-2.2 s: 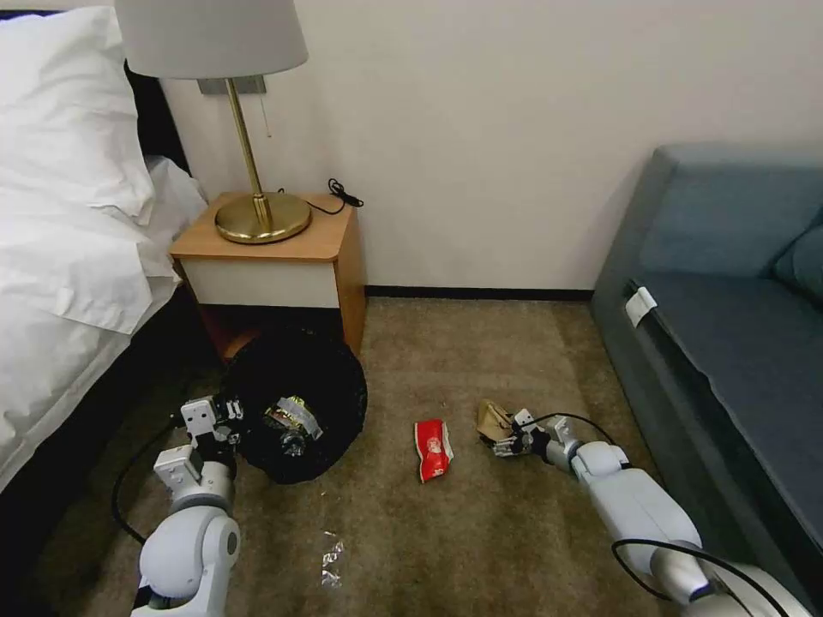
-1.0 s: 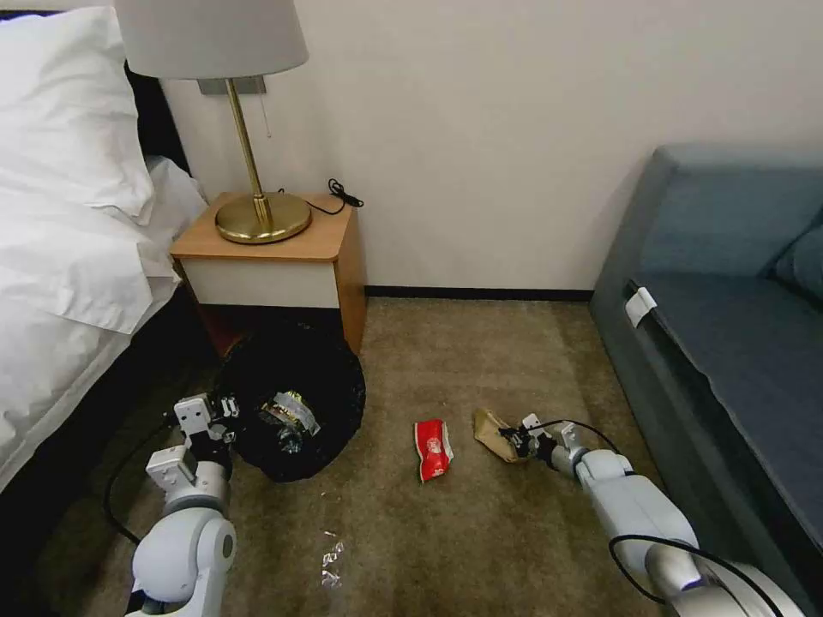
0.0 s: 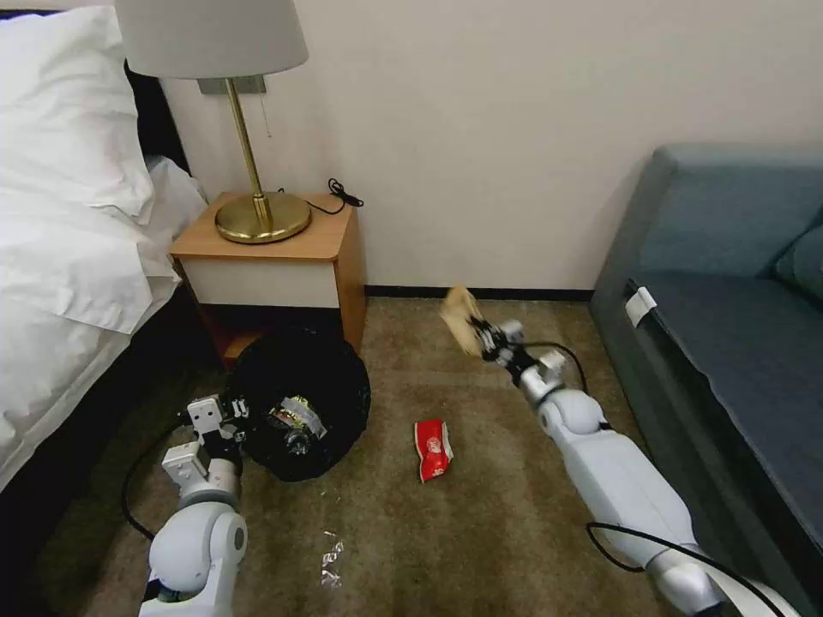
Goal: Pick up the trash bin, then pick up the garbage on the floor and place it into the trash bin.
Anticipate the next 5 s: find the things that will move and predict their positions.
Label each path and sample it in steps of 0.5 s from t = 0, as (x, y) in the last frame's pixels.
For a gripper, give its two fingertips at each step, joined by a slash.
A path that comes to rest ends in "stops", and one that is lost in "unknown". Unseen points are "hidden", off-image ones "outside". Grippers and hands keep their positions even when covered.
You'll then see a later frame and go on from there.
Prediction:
brown paper bag: (463, 321) (381, 327) (298, 333) (292, 368) (301, 402) stops
robot's right gripper: (471, 315)/(471, 315) (370, 277)/(370, 277) (300, 324)/(300, 324) (306, 367)/(306, 367) (321, 356)/(300, 374) (399, 302)/(354, 318) (449, 364)/(408, 371) (453, 423)/(415, 433) (448, 442)/(410, 453) (451, 445)/(416, 457) (446, 444)/(430, 450)

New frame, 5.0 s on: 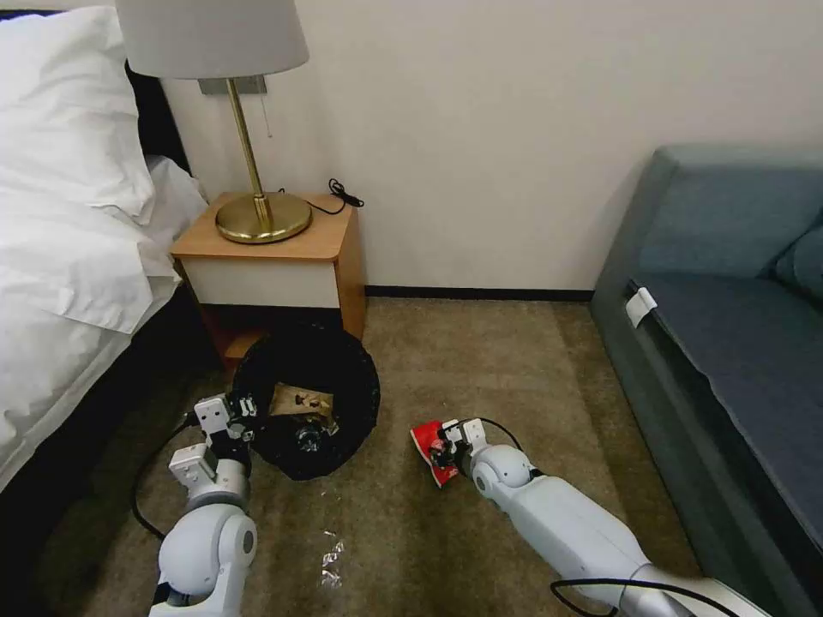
red snack packet: (436, 452) (435, 452) (435, 452) (435, 452) (435, 452) (436, 452) (437, 452) (439, 450) (442, 446) (446, 444) (447, 433)
robot's right gripper: (446, 444)/(430, 450) (438, 440)/(438, 440) (434, 423)/(434, 423) (448, 424)/(434, 431) (453, 429)/(422, 447) (458, 434)/(426, 454) (460, 438)/(429, 458) (462, 438)/(432, 458) (451, 441)/(437, 450) (446, 444)/(445, 445) (446, 438)/(446, 438)

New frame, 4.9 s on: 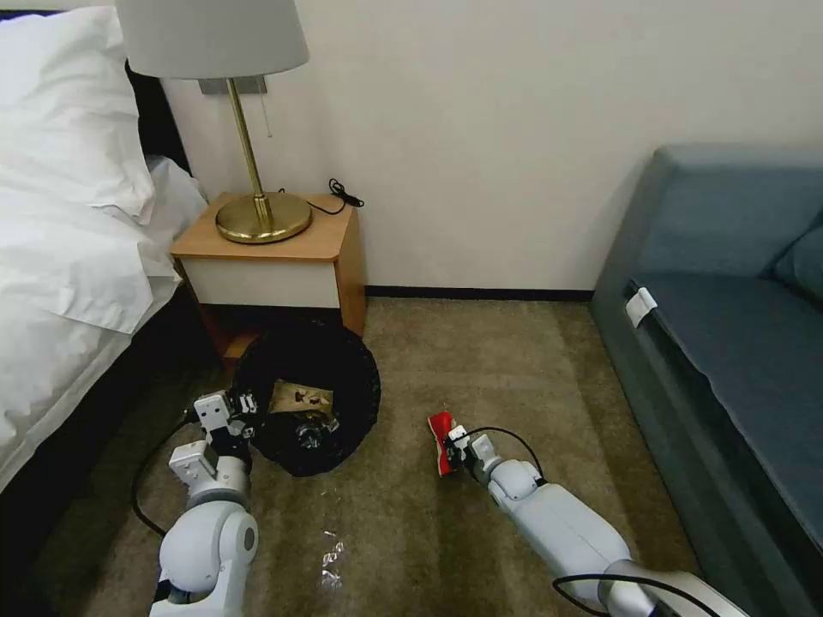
trash bin with black liner: (306, 397) (305, 393) (307, 398) (307, 401) (309, 399) (311, 398) (313, 397) (315, 396) (312, 399) (316, 396) (324, 401)
brown paper bag: (301, 400) (301, 397) (304, 404) (304, 406) (305, 403) (306, 402) (308, 402) (311, 402) (309, 409) (322, 414) (331, 422)
red snack packet: (445, 442) (455, 396) (464, 325) (408, 278) (358, 301) (331, 335) (324, 354) (328, 376) (338, 408) (347, 396) (355, 398)
robot's left gripper: (243, 382)/(245, 382) (242, 379)/(245, 378) (245, 384)/(248, 383) (245, 387)/(247, 386) (247, 385)/(250, 385) (248, 384)/(251, 384) (251, 385)/(253, 384) (251, 385)/(254, 384) (249, 387)/(252, 386) (259, 402)/(261, 400) (277, 408)/(279, 406)
robot's right gripper: (446, 442)/(445, 442) (455, 397)/(455, 397) (464, 329)/(463, 329) (406, 279)/(405, 279) (350, 296)/(349, 296) (330, 334)/(329, 334) (329, 349)/(319, 354) (345, 343)/(306, 363) (373, 310)/(323, 329) (487, 279)/(437, 284) (567, 304)/(514, 305)

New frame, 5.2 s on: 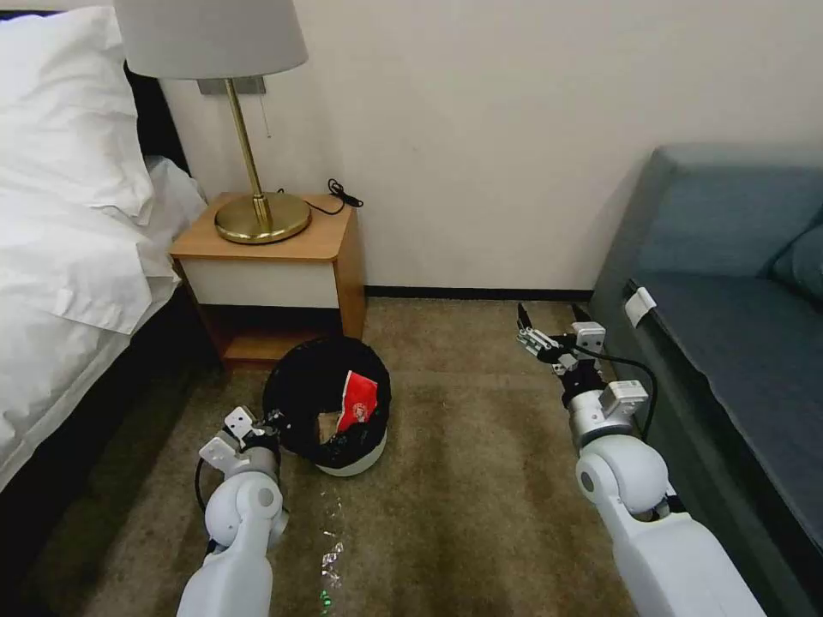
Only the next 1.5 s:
robot's left gripper: (276, 409)/(278, 408) (258, 419)/(279, 401) (228, 392)/(276, 369) (230, 344)/(287, 345)
robot's right gripper: (574, 307)/(521, 308) (577, 313)/(524, 314) (602, 321)/(547, 319) (631, 334)/(571, 329)

